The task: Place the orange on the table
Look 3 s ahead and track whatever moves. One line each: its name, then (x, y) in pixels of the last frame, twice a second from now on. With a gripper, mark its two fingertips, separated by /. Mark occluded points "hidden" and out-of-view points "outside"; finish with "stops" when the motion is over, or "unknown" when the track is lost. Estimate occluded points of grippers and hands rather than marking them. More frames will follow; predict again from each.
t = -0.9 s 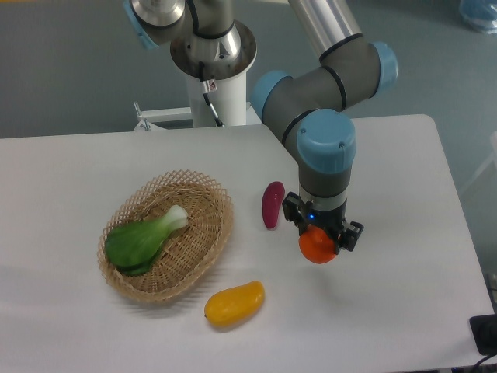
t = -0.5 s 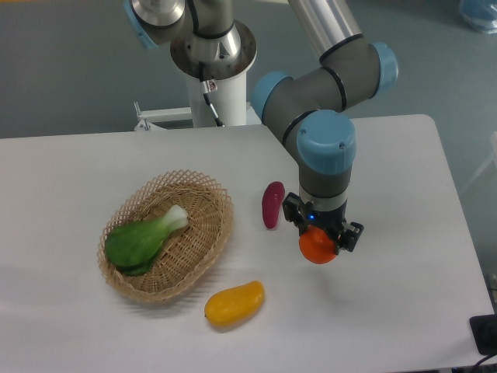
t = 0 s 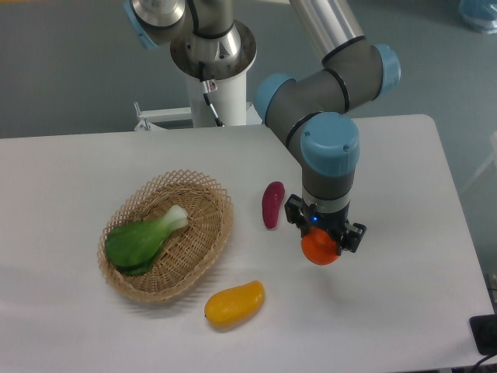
gripper: (336, 250)/(309, 237) (335, 254)/(308, 241) (337, 257)/(310, 246) (340, 255)/(307, 241) (344, 253)/(305, 237) (356, 251)/(313, 237) (387, 242)/(342, 227)

